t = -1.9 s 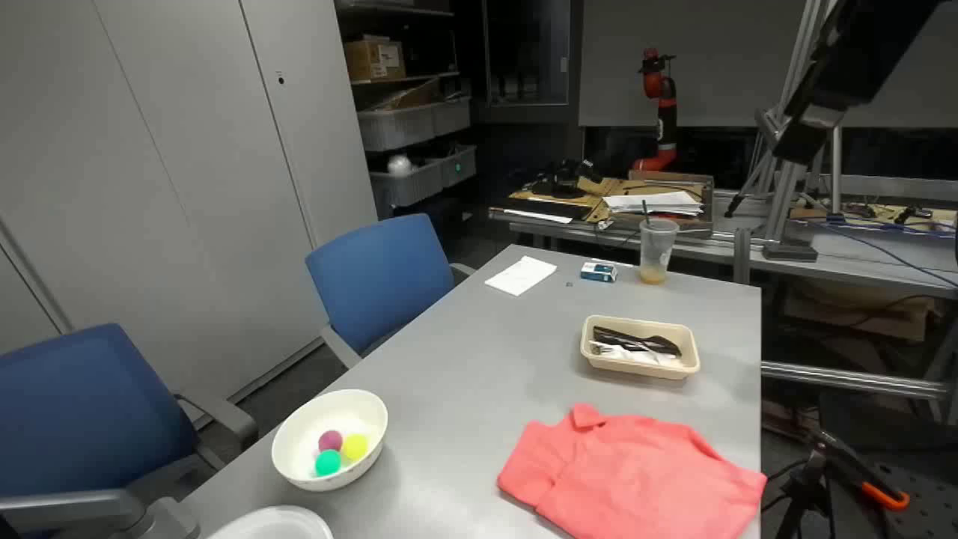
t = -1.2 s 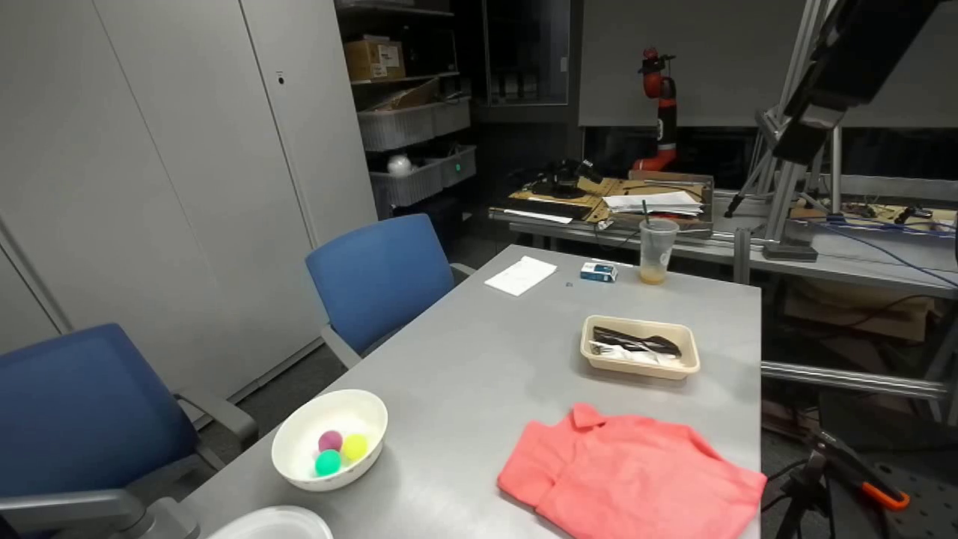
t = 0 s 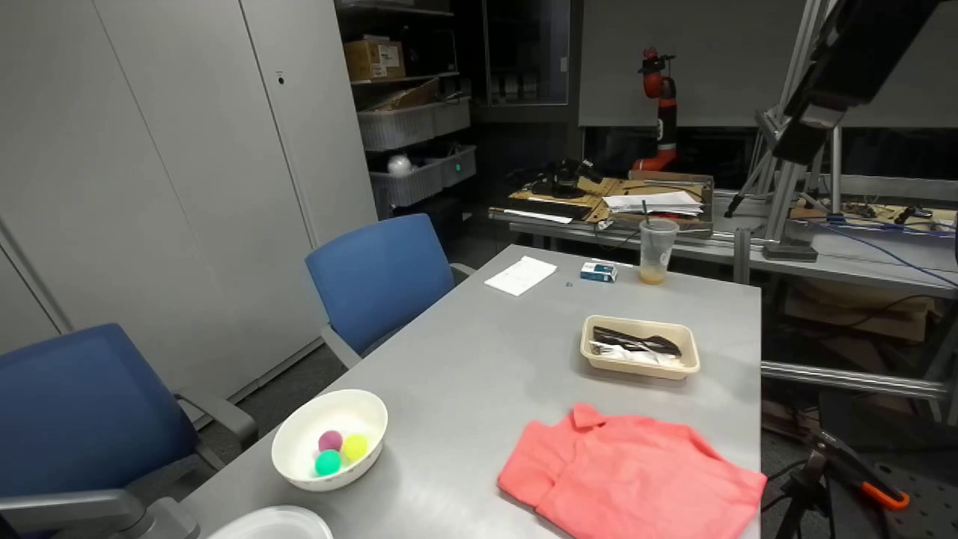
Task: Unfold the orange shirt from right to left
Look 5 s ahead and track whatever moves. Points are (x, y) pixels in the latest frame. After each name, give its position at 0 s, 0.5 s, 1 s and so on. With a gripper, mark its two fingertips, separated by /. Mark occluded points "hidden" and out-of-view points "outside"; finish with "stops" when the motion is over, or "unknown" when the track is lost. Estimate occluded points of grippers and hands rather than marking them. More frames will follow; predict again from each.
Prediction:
gripper: (797, 112)/(787, 151) (795, 118)/(786, 157) (817, 132)/(813, 174) (817, 133)/(813, 175) (790, 144)/(782, 189) (686, 173)/(655, 220) (699, 192)/(668, 238) (730, 275)/(698, 318) (736, 302)/(703, 345) (704, 313)/(672, 355) (683, 341)/(659, 386)

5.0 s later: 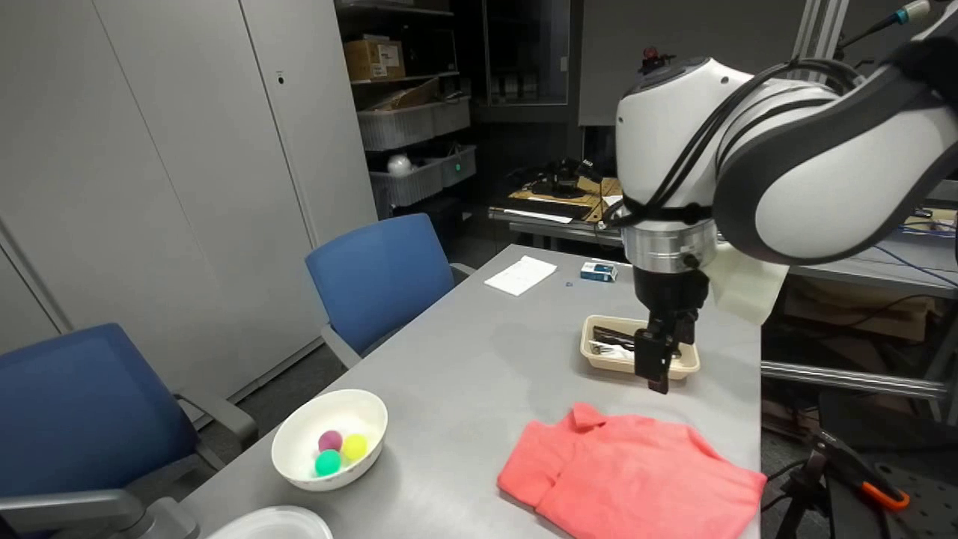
orange shirt: (636, 482) (636, 482) (636, 482) (636, 482) (636, 482) (636, 482) (636, 482) (635, 482) (628, 483) (622, 483) (616, 487)
gripper: (683, 341)/(659, 386) (686, 347)/(663, 393) (669, 378)/(654, 424) (668, 395)/(660, 443) (665, 393)/(656, 442) (636, 388)/(631, 434) (633, 403)/(636, 449) (630, 418)/(633, 443) (623, 425)/(623, 427) (591, 408)/(591, 409) (538, 445)/(539, 447)

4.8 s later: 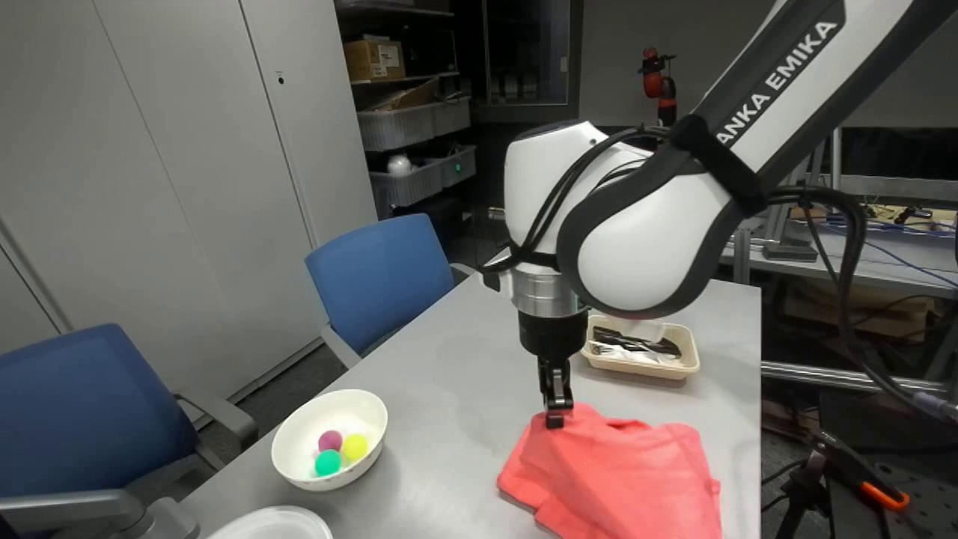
orange shirt: (618, 484) (613, 492) (608, 500) stops
gripper: (555, 421)/(556, 423) (517, 492)/(518, 494) outside (478, 526)/outside (537, 464)/(559, 532) (591, 436)/(625, 482) (607, 440)/(642, 481) (597, 447)/(631, 488) (602, 457)/(628, 488) (608, 472)/(614, 479) (588, 472)/(589, 474)

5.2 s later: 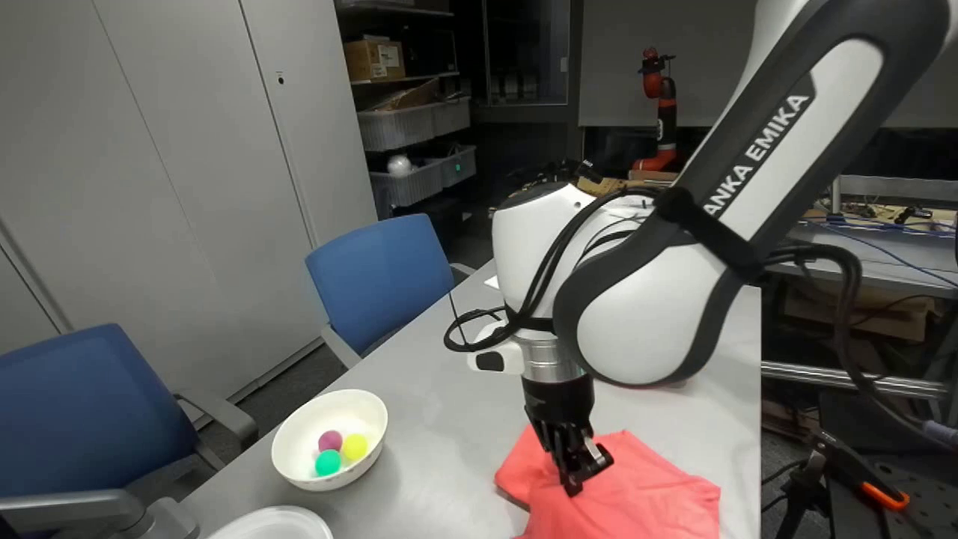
orange shirt: (606, 503) (604, 523) (598, 533) hidden hidden hidden (591, 537) (592, 536) (594, 533) (597, 520) (595, 497)
gripper: (572, 486)/(574, 488) outside outside outside outside outside outside outside outside (583, 499)/outside (593, 454)/(605, 508)

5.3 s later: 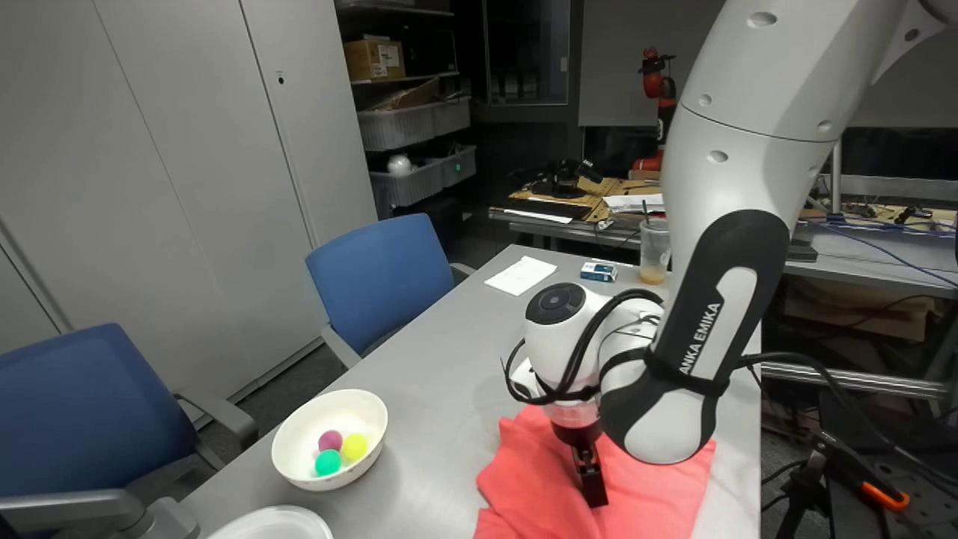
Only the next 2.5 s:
orange shirt: (591, 487) (569, 479) (548, 472) (539, 469) stops
gripper: (579, 442)/(594, 494) (554, 433)/(571, 483) (532, 423)/(547, 471) (532, 401)/(546, 449) (555, 361)/(561, 408) (570, 338)/(563, 386)

